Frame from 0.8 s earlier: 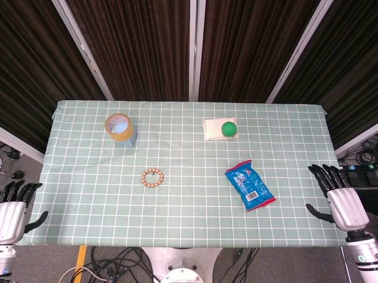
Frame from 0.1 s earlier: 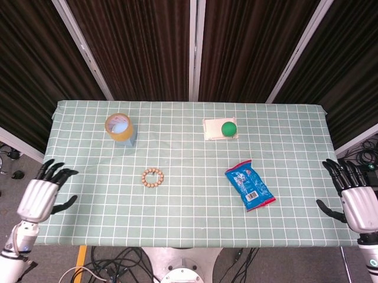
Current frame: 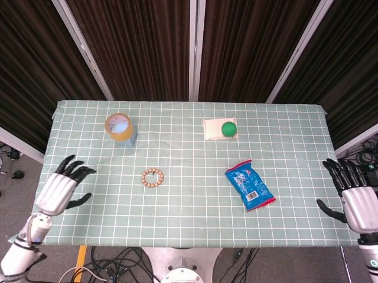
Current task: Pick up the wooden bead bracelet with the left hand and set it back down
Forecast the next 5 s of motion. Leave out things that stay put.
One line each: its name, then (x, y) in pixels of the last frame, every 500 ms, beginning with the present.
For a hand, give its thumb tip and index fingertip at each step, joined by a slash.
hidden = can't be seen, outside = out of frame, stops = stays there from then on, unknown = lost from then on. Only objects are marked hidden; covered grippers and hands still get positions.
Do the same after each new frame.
wooden bead bracelet: (152, 177) (152, 177) (152, 177) (152, 177) (153, 177) (152, 179) (151, 180) (149, 181) stops
left robot hand: (90, 194)/(96, 171) (122, 191)/(130, 174) (147, 188)/(158, 177) (148, 187)/(158, 178) (150, 185)/(157, 177) (151, 186)/(154, 179) (151, 184)/(151, 179) (150, 181)/(151, 182) (154, 182)/(153, 188) (155, 183)/(149, 192) (151, 183)/(147, 195)
right robot hand: (318, 200)/(323, 162) (320, 201)/(326, 163) (322, 202)/(329, 163) (324, 202)/(332, 163) (325, 202)/(335, 164) (327, 203)/(337, 164) (326, 203)/(336, 165) (325, 204)/(335, 165) (325, 204)/(335, 166) (327, 204)/(338, 165) (328, 204)/(338, 165)

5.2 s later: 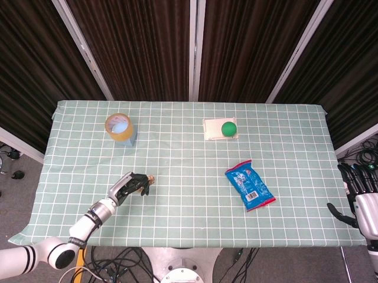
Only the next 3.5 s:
wooden bead bracelet: (146, 183) (145, 183) (146, 183) (149, 182) (150, 175) (147, 172) (148, 186) (148, 186)
left robot hand: (150, 182)/(147, 195) (149, 182)/(146, 195) (149, 182)/(146, 196) (151, 181)/(150, 195) (155, 174)/(152, 187) (154, 174)/(149, 186) (141, 183)/(141, 162) (63, 190)/(50, 164)
right robot hand: (328, 204)/(338, 166) (328, 205)/(338, 166) (329, 206)/(339, 167) (329, 206)/(340, 167) (329, 205)/(340, 167) (327, 205)/(338, 167) (327, 205)/(337, 167) (320, 206)/(326, 167)

